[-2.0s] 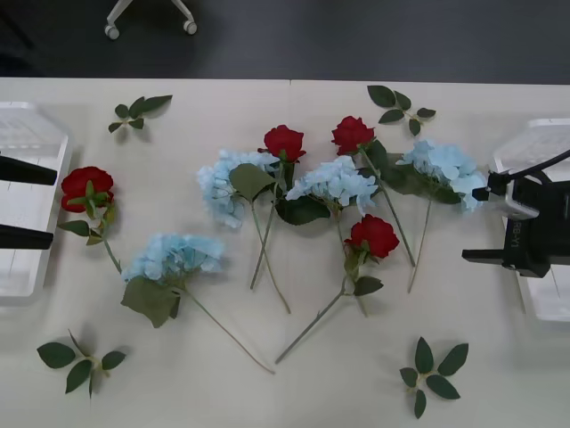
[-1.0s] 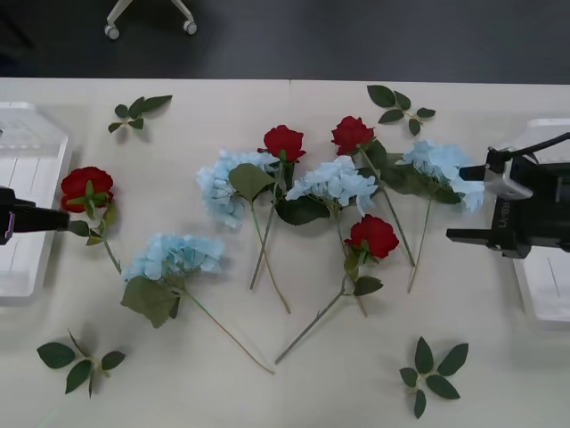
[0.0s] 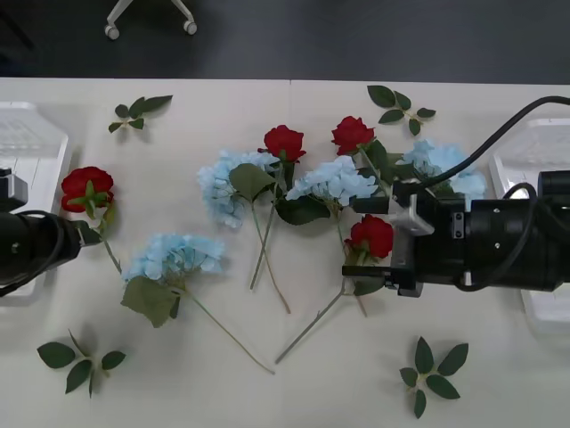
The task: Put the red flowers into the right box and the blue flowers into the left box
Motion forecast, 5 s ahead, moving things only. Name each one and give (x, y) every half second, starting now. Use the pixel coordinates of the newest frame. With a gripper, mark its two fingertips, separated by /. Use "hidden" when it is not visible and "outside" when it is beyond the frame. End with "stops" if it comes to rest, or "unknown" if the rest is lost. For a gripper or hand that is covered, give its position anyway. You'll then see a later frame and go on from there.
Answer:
red rose: (93, 219) (93, 219) (93, 219) (93, 219) (95, 219) (95, 201) (70, 148) (81, 127) (102, 116) (122, 105) (126, 107)
robot's left gripper: (94, 239)/(42, 262) (108, 218)/(61, 241) (122, 224)/(76, 245) (130, 231)/(86, 253) (110, 241)/(103, 244) (108, 234)/(107, 234) (77, 180)/(77, 180) (99, 154)/(99, 154) (135, 181)/(135, 181) (157, 191)/(158, 190) (150, 187)/(150, 187)
robot's right gripper: (341, 267)/(350, 210) (300, 279)/(313, 222) (286, 273)/(300, 219) (258, 247)/(278, 199) (218, 251)/(240, 204) (217, 251)/(240, 204) (215, 257)/(238, 210) (214, 260)/(237, 212) (186, 265)/(212, 215) (173, 264)/(202, 213) (162, 261)/(193, 210)

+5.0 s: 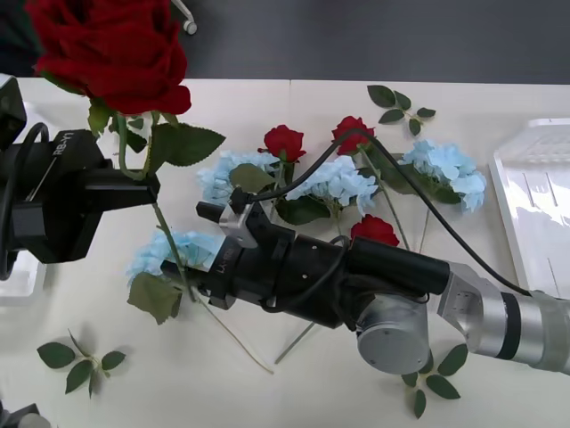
red rose: (126, 107) (123, 111) (141, 109) (158, 107) (171, 105) (172, 103) (232, 99) (293, 95) (382, 94) (479, 94) (537, 94)
robot's left gripper: (150, 187)/(150, 187) (141, 190)/(141, 190) (156, 186)/(157, 185) (183, 180)/(184, 179) (184, 180)/(184, 179) (183, 182)/(184, 176) (177, 216)/(189, 149) (177, 217)/(189, 148) (196, 188)/(184, 136) (176, 190)/(150, 183) (176, 200)/(141, 229)
robot's right gripper: (162, 261)/(193, 210) (209, 253)/(236, 205) (218, 289)/(243, 234) (176, 289)/(207, 231) (169, 266)/(187, 236) (180, 243)/(181, 241) (189, 236)/(190, 234) (274, 220)/(275, 218) (379, 185)/(380, 184) (518, 174)/(520, 173) outside

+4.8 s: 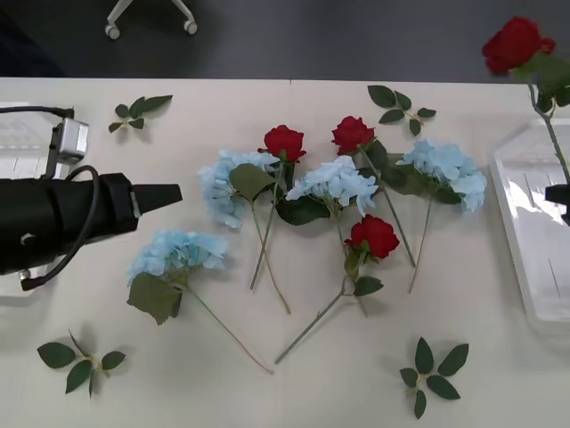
red rose: (537, 94) hidden hidden hidden (566, 183) stops
blue hydrangea: (184, 284) (184, 284) (184, 284) (184, 284) (184, 284) (184, 284) (194, 278) (159, 239) (45, 183) (2, 156) hidden
robot's left gripper: (175, 193)/(141, 207) (181, 213)/(145, 252) (207, 240)/(171, 285) (220, 281)/(179, 319) (236, 283)/(198, 319) (231, 293)/(207, 315) (220, 304)/(220, 305) (166, 276)/(165, 276) (48, 230)/(48, 230) outside outside
robot's right gripper: (549, 191)/(551, 191) outside outside outside outside (509, 223)/(555, 225) (403, 236)/(446, 241) (395, 234)/(438, 240) (412, 235)/(453, 245) (415, 235)/(455, 246) (422, 226)/(439, 231)

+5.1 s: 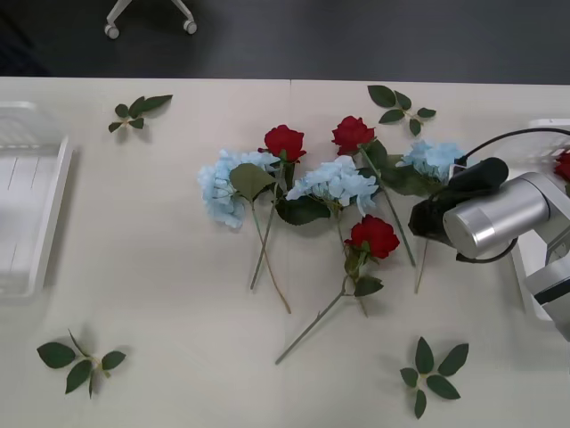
blue hydrangea: (433, 193) (432, 191) (431, 165) (415, 140) (394, 131) (357, 124) (306, 117) (212, 133) (148, 113) (127, 107) (132, 110)
robot's left gripper: outside outside (17, 176)/outside (118, 188)/(66, 193) (146, 179)/(112, 168) (141, 188)/(129, 157) (136, 199)/(137, 160) (139, 219)/(149, 166) (162, 242)/(176, 185) (199, 253)/(208, 201) (220, 242)/(222, 229)
robot's right gripper: (425, 226)/(434, 228) (425, 227)/(425, 227) (426, 205)/(427, 205) (415, 183)/(415, 183) (399, 186)/(399, 186) (371, 188)/(371, 188) (333, 186)/(333, 186) (238, 204)/(239, 204) (189, 188)/(189, 188) (176, 175)/(176, 175) (176, 166)/(176, 166)

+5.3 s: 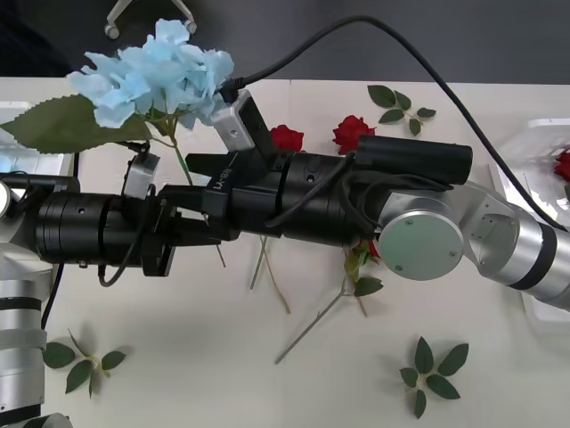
blue hydrangea: (135, 111) (132, 108) (102, 94) (38, 88) hidden hidden hidden hidden hidden hidden hidden
robot's left gripper: (221, 234)/(221, 233) (221, 233)/(221, 232) (195, 216)/(195, 216) (116, 212)/(115, 212) outside outside outside outside outside (103, 197)/(58, 211) (164, 184)/(114, 208)
robot's right gripper: (164, 188)/(183, 162) (155, 205)/(191, 148) (191, 236)/(222, 180) (302, 244)/(326, 192) (363, 246)/(385, 199) (361, 215)/(394, 183) (361, 204)/(400, 184) (376, 205)/(416, 185) (380, 208)/(421, 189) (365, 212)/(406, 196) (367, 212)/(408, 200)

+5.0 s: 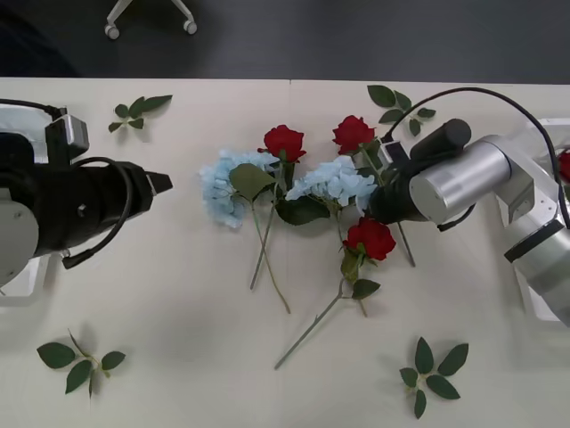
red rose: (370, 171) (370, 171) (362, 174) (369, 170) (400, 155) (470, 143) (561, 125) hidden hidden hidden hidden
blue hydrangea: (240, 205) (240, 205) (240, 205) (240, 205) (240, 205) (242, 205) (248, 207) (237, 209) (215, 195) (126, 168) (43, 144)
red rose: (279, 185) (279, 185) (279, 185) (279, 185) (279, 185) (280, 186) (281, 190) (272, 190) (279, 192) (272, 195) (263, 197)
robot's left gripper: (164, 184)/(114, 208) (198, 195)/(149, 222) (227, 202)/(179, 223) (258, 203)/(212, 221) (268, 216)/(222, 231) (264, 221)/(219, 234) (265, 232)/(228, 240) (249, 234)/(248, 234) (235, 226)/(234, 226) (170, 196)/(170, 196) (24, 191)/(24, 191)
robot's right gripper: (367, 212)/(408, 200) (361, 218)/(401, 203) (365, 210)/(377, 205) (372, 209)/(373, 208) (414, 187)/(414, 187) (491, 188)/(492, 188) outside outside outside outside outside

